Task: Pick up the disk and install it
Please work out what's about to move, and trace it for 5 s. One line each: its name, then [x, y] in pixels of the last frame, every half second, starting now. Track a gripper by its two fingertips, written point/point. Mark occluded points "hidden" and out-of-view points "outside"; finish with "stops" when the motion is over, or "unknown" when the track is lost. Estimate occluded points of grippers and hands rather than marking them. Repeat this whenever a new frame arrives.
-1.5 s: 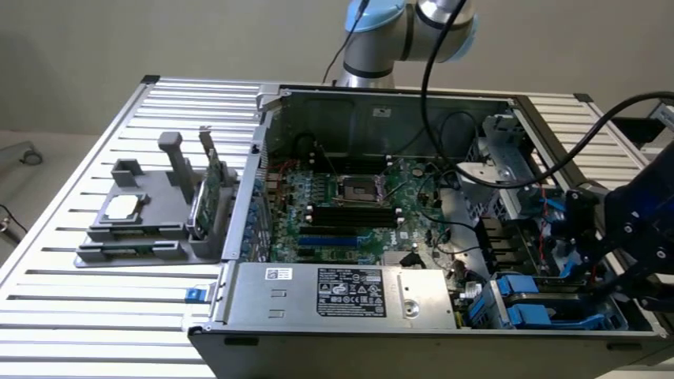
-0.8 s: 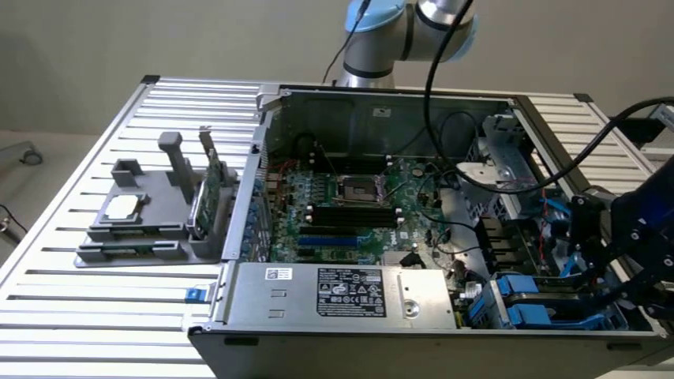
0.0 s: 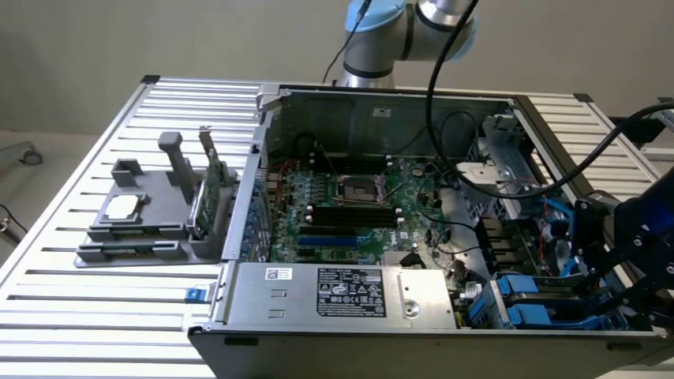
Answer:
gripper: [601, 309]/[582, 290] [599, 307]/[581, 288] [597, 307]/[580, 288] [597, 308]/[580, 288] [594, 308]/[577, 289] [592, 308]/[576, 288] [591, 307]/[575, 287] [590, 306]/[574, 286] [583, 298]/[578, 292] [582, 298]/[576, 292] [574, 297]/[569, 291]

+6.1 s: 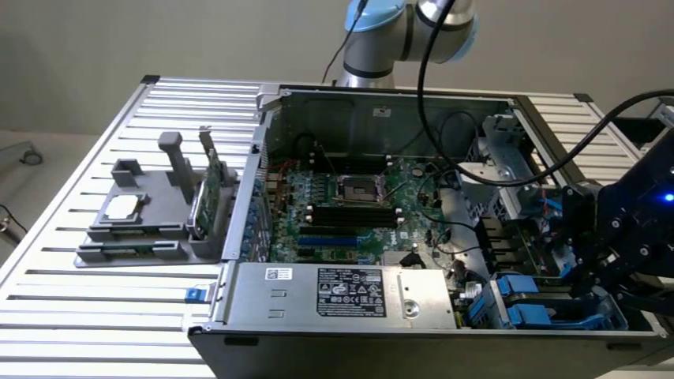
gripper: [577, 290]/[571, 284] [576, 290]/[571, 284] [576, 289]/[570, 283] [574, 288]/[569, 281] [573, 288]/[568, 282] [569, 288]/[564, 282] [563, 281]/[558, 275] stops

